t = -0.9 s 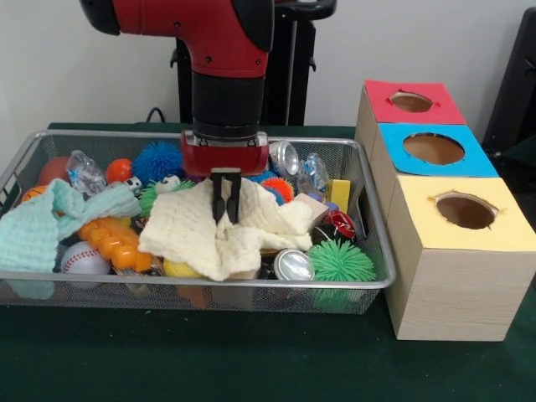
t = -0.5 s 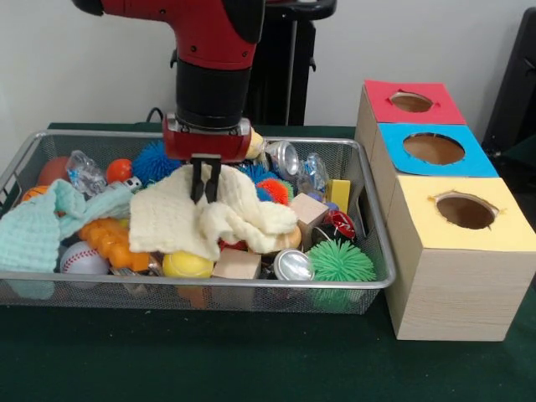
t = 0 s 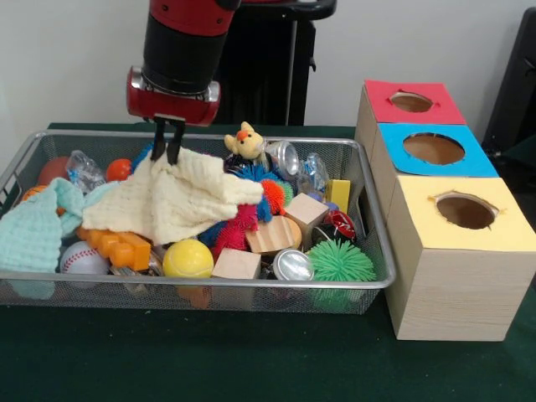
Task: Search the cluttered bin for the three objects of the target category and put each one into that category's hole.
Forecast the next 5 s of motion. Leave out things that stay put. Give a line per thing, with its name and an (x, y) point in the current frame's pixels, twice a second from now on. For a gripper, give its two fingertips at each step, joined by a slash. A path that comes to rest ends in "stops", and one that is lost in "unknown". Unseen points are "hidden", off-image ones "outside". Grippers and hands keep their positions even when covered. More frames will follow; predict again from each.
cream cloth: (170, 198) (146, 191) (113, 192) (49, 199) (37, 207) (49, 210) (61, 210) (62, 214) (62, 207) (62, 189) (62, 189)
multicolored patterned fabric bundle: hidden hidden (141, 213) (141, 213) (141, 213) (141, 213) (141, 213) (141, 213) (140, 205) (138, 195) (139, 193)
gripper: (159, 163)/(159, 163) (118, 147)/(118, 147) (71, 147)/(71, 147) (9, 142)/(9, 142) outside (23, 157)/(23, 157) (52, 157)/(52, 157) (59, 179)/(59, 179) (58, 189)/(58, 189) (54, 192)/(54, 192) (56, 198)/(56, 198)

